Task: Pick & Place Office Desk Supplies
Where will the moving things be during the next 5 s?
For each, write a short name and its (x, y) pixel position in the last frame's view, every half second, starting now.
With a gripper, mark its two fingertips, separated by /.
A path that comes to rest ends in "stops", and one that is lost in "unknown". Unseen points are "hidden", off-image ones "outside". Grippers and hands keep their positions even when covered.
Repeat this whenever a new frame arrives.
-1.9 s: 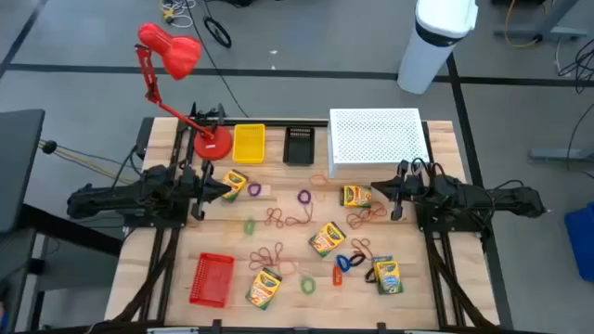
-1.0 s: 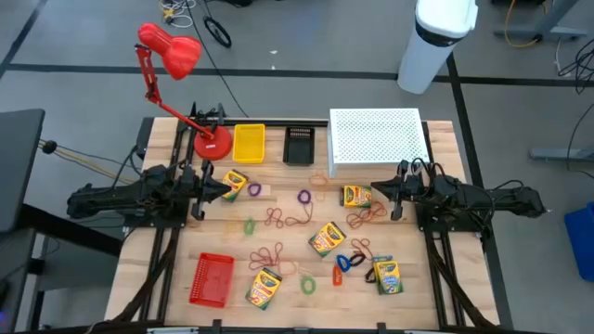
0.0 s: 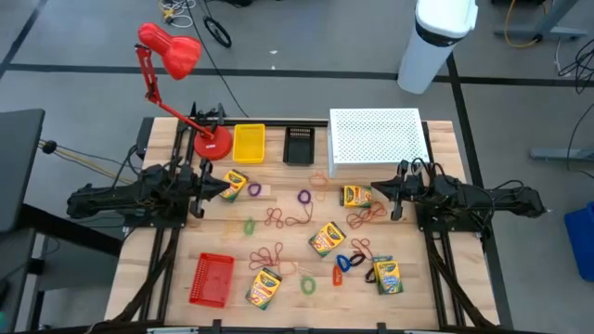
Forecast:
yellow crayon box: (327, 238) (327, 238) (327, 238) (327, 238) (327, 238) (327, 238) (327, 239) (326, 239) (325, 240) (325, 240) (320, 225)
robot's left gripper: (231, 184)/(230, 185) (233, 181)/(233, 183) (237, 189)/(237, 190) (236, 181)/(236, 182) (244, 188)/(244, 188) stops
robot's right gripper: (371, 184)/(371, 183) (371, 181)/(371, 181) (386, 184)/(386, 183) (357, 182)/(357, 181) (343, 220)/(343, 219) (347, 234)/(350, 232) (343, 234)/(346, 231) (342, 236)/(345, 234) (342, 238)/(345, 235) (342, 236)/(342, 236) (331, 230)/(331, 230)

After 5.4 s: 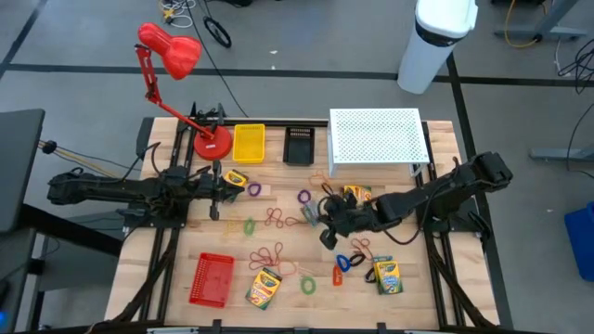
yellow crayon box: (316, 212) (297, 189) (282, 184) (273, 189) stops
robot's left gripper: (245, 189)/(245, 189) (244, 184)/(244, 184) (244, 183)/(244, 183) (244, 183)/(244, 184) (244, 183)/(244, 184) (244, 184)/(244, 184) (244, 184)/(244, 184) (244, 182)/(244, 182) (248, 181)/(248, 181) (260, 176)/(260, 186) (280, 177)/(273, 194)
robot's right gripper: (318, 216)/(318, 216) (302, 188)/(302, 188) (285, 181)/(285, 181) (283, 184)/(283, 184) (282, 185)/(282, 185) (280, 188)/(280, 188) (280, 189)/(280, 187) (279, 187)/(280, 183) (289, 183)/(290, 177) (311, 202)/(311, 200) (311, 209)/(311, 208)

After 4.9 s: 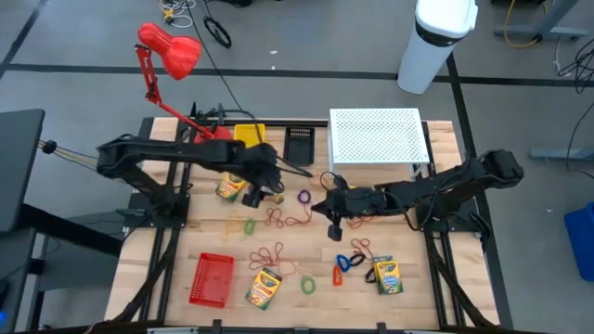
yellow crayon box: (273, 190) (273, 190) (273, 190) (271, 186) (257, 135) (251, 127) (249, 128) stops
robot's left gripper: (279, 176)/(272, 193) (281, 179)/(272, 195) (278, 183)/(272, 195) (271, 181)/(268, 186) (257, 134)/(256, 141) (248, 124)/(247, 130) (249, 125)/(249, 131) stops
robot's right gripper: (311, 209)/(311, 208) (312, 220)/(312, 219) stops

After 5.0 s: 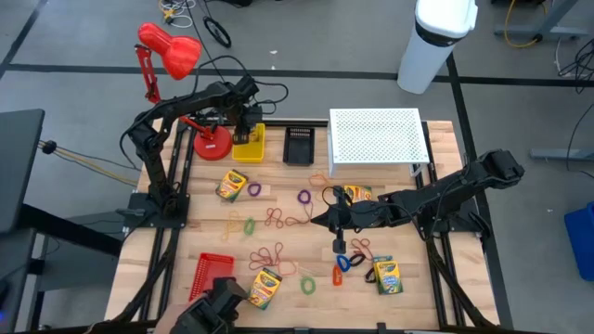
robot's left gripper: (249, 126)/(249, 134) (245, 117)/(246, 130) (247, 110)/(249, 121) (262, 128)/(262, 129) (287, 149)/(287, 149) (286, 172)/(286, 173) (292, 192)/(292, 192) (288, 199)/(289, 201) (262, 185)/(266, 194) (257, 184)/(261, 192) (258, 191)/(259, 192)
robot's right gripper: (311, 222)/(311, 221) (311, 222)/(311, 221) (310, 222)/(310, 220) (307, 221)/(307, 220) (309, 207)/(309, 206) (325, 185)/(325, 185) (323, 196)/(323, 196) (322, 200)/(322, 200) stops

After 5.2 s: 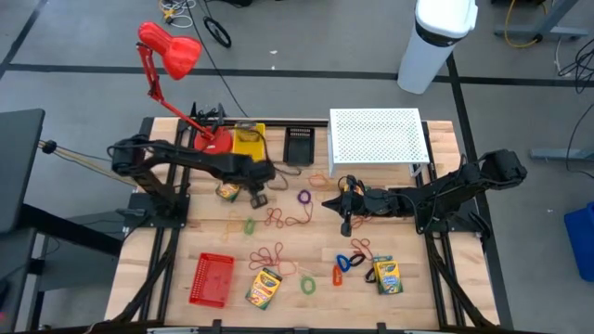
red string bundle: (366, 214) (366, 214) (366, 214) (366, 214) (366, 214) hidden hidden hidden hidden (335, 223) (320, 226)
robot's left gripper: (262, 183)/(263, 184) (299, 155)/(299, 155) (301, 145)/(301, 146) (303, 145)/(305, 150) (308, 181)/(309, 184) (296, 201)/(296, 204) (296, 201)/(296, 204) (296, 201)/(296, 204) (296, 201)/(296, 204) (296, 201)/(296, 204) (298, 210)/(297, 216)
robot's right gripper: (322, 204)/(322, 204) (322, 204)/(322, 204) (321, 206)/(321, 205) (321, 205)/(321, 205) (323, 207)/(323, 206) (348, 222)/(348, 221) (367, 224)/(369, 219) (361, 225)/(364, 219) (357, 224)/(357, 223) (332, 224)/(332, 224) (316, 227)/(317, 227)

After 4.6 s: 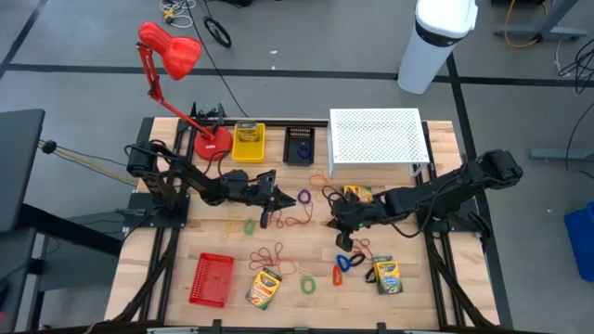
red string bundle: (335, 223) (316, 227) (309, 225) (307, 222) (298, 219) (261, 225) (225, 248) (214, 269) (209, 284) stops
robot's left gripper: (296, 201)/(296, 204) (299, 210)/(298, 219) (311, 217)/(307, 233) (312, 226)/(312, 227) (302, 221)/(302, 221) (264, 231)/(263, 231) (224, 257)/(224, 257) (214, 275)/(214, 275) (214, 279)/(214, 279) (216, 279)/(218, 281) (224, 269)/(228, 276)
robot's right gripper: (327, 226)/(327, 226) (316, 226)/(316, 226) (312, 225)/(312, 225) (310, 224)/(310, 224) (319, 210)/(320, 203) (325, 195)/(325, 194) (326, 195)/(326, 195) (325, 197)/(326, 196) stops

